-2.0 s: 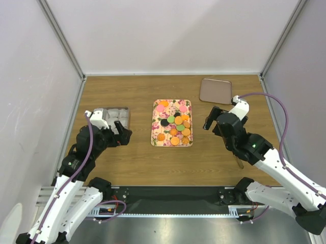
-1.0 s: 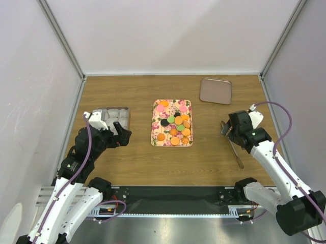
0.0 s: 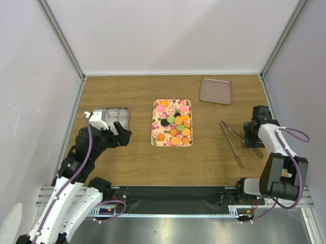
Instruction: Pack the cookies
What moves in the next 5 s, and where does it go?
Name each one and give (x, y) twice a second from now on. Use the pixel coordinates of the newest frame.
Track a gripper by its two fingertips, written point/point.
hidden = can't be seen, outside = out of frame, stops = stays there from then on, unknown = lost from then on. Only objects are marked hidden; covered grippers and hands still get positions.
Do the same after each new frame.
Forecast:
metal tongs: (239, 143) (241, 143) (238, 133) (215, 112) (183, 101) (151, 89) (144, 91) (145, 92) (145, 94) stops
robot's left gripper: (114, 133)/(131, 132) (114, 133)/(131, 131) (114, 133)/(131, 132) (127, 132)/(142, 134) (145, 120)/(152, 124) (144, 115)/(149, 117) (148, 111)/(149, 111) (148, 110)/(148, 109) (148, 111)/(149, 110) stops
robot's right gripper: (246, 131)/(246, 144) (247, 137)/(247, 148) (249, 133)/(249, 133) (212, 93)/(212, 93) (157, 81)/(157, 81) (147, 82)/(147, 82) (140, 86)/(140, 86) (143, 86)/(143, 86) (143, 88)/(143, 88) (145, 89)/(145, 89) (149, 88)/(152, 89)

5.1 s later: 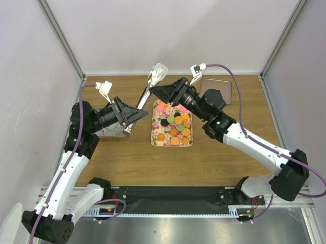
metal tongs: (146, 97) (146, 100) (152, 113) (160, 127) (163, 128) (165, 129) (166, 130) (167, 130) (164, 124) (134, 112) (105, 117)
round orange cookie: (178, 120) (178, 120) (178, 120) (178, 120) (178, 120) (178, 120) (178, 120) (178, 119) (176, 111) (146, 97) hidden
robot's left gripper: (146, 112)/(148, 112) (145, 112)/(149, 112) (149, 125)/(155, 125) (154, 136)/(160, 137) (159, 135)/(165, 137) (161, 136)/(168, 138) (163, 138)/(168, 140) (164, 139)/(167, 140) (165, 133)/(169, 134) (129, 120)/(133, 120) (105, 126)/(109, 125)
robot's right gripper: (151, 88)/(155, 89) (174, 95)/(183, 98) (189, 112)/(202, 113) (190, 120)/(204, 121) (191, 123)/(205, 123) (192, 124)/(205, 124) (193, 124)/(206, 125) (194, 124)/(207, 125) (196, 120)/(210, 121) (200, 113)/(213, 114) (196, 117)/(209, 118)

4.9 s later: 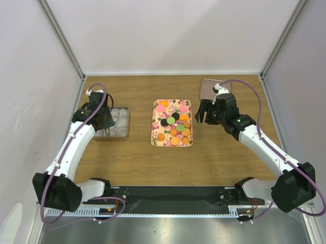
metal tongs: (105, 116) (104, 118) (104, 120) (105, 120) (108, 119) (126, 114) (156, 125) (163, 128) (165, 129) stops
robot's left gripper: (106, 125)/(110, 124) (104, 129)/(107, 128) (103, 129)/(107, 128) (103, 129)/(109, 127) (101, 127)/(109, 125) (117, 120)/(124, 119) (150, 130)/(158, 132) (155, 135)/(163, 138) (156, 136)/(164, 139) stops
robot's right gripper: (196, 116)/(209, 117) (195, 118)/(208, 119) (195, 118)/(208, 118) (195, 118)/(207, 119) (194, 118)/(206, 119) (194, 119)/(206, 119) (199, 119)/(212, 120) (202, 120)/(215, 121) (203, 122)/(216, 123) stops

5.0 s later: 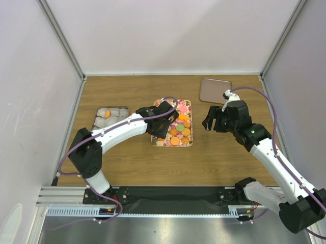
metal tongs: (165, 127) (157, 124) (121, 115) (115, 118) (111, 120) (111, 121) (112, 122) (112, 121) (115, 121) (142, 123) (156, 130)
round green cookie: (172, 118) hidden (124, 100) hidden hidden hidden (115, 111) stops
robot's left gripper: (158, 135)/(163, 137) (152, 130)/(157, 132) (119, 123)/(126, 123) (111, 126)/(117, 125) (110, 128)/(116, 126) (110, 127)/(116, 126) (110, 129)/(117, 127) (109, 129)/(117, 126) (109, 128)/(117, 126) (139, 129)/(147, 130) (148, 138)/(156, 140)

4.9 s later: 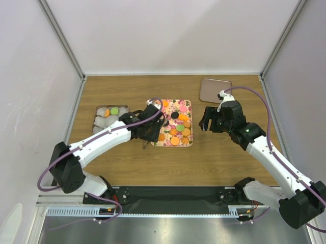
metal tongs: (155, 130) (157, 132) (158, 134) (158, 134) (154, 126) (129, 116) (118, 120) (118, 122) stops
round black cookie: (165, 123) hidden hidden hidden hidden (135, 98) (121, 105) (121, 108) stops
robot's left gripper: (147, 137)/(156, 139) (150, 139)/(158, 142) (152, 142)/(160, 144) (152, 142)/(158, 143) (153, 134)/(159, 136) (125, 123)/(131, 123) (116, 128)/(121, 127) (117, 129)/(122, 128) stops

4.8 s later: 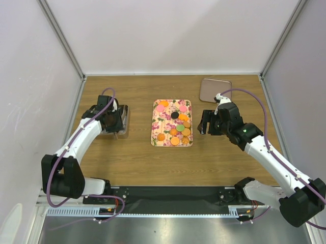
metal tongs: (118, 123) (118, 123) (117, 120) (116, 117) (138, 122) (158, 126) (166, 126) (167, 126) (167, 125) (165, 124) (164, 124)
robot's left gripper: (118, 130)/(123, 129) (117, 130)/(124, 129) (117, 130)/(124, 129) (115, 126)/(122, 124) (131, 131)/(139, 132) (154, 134)/(162, 136) (160, 132)/(167, 134) (161, 133)/(169, 134) (162, 133)/(168, 134) (161, 132)/(167, 133) (156, 132)/(163, 134)
robot's right gripper: (198, 128)/(212, 128) (198, 128)/(211, 128) (198, 127)/(211, 128) (196, 128)/(209, 128) (197, 123)/(210, 123) (202, 122)/(216, 123) (204, 121)/(217, 122) (204, 124)/(218, 125) stops

